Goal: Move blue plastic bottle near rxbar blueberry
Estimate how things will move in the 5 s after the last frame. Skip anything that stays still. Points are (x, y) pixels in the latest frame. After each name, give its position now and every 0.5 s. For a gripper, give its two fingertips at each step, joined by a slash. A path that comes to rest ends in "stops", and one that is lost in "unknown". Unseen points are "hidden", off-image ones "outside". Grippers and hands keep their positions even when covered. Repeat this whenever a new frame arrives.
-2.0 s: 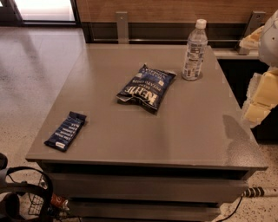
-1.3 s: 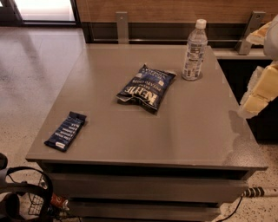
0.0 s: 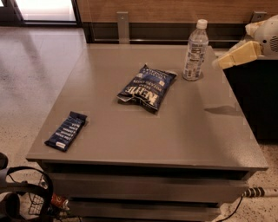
clear plastic bottle with white cap: (195, 52) (195, 52) (195, 52) (195, 52) (195, 52) (195, 51) (195, 49) (194, 48) (193, 47) (194, 44) (197, 38)
robot gripper: (214, 65)/(246, 27) (206, 64)/(236, 29) (199, 65)/(228, 34) (192, 67)/(221, 41) (189, 66)/(218, 44) (184, 61)/(208, 43) (183, 55)/(195, 45) (182, 54)/(194, 45) (182, 52)/(193, 43) (182, 49)/(194, 40) (184, 43)/(197, 33)

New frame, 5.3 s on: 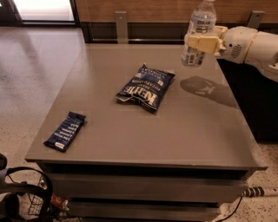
clear plastic bottle with white cap: (199, 34) (188, 41) (172, 49) (161, 55) (149, 62) (136, 72) (120, 86) (105, 99) (97, 111) (96, 114) (94, 115)
robot gripper: (185, 39)/(199, 28) (174, 48)/(187, 35) (157, 60)/(172, 45) (147, 67)/(162, 50) (134, 74)/(149, 55) (121, 86)/(136, 65) (104, 99)/(120, 78) (89, 113)/(104, 90) (81, 123)/(96, 101) (81, 126)/(95, 104) (80, 127)/(93, 104)

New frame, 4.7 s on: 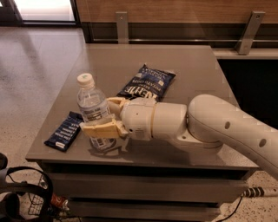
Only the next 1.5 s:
robot gripper: (81, 127)/(94, 104) (80, 124)/(94, 102) (78, 133)/(102, 93) (75, 144)/(108, 87)

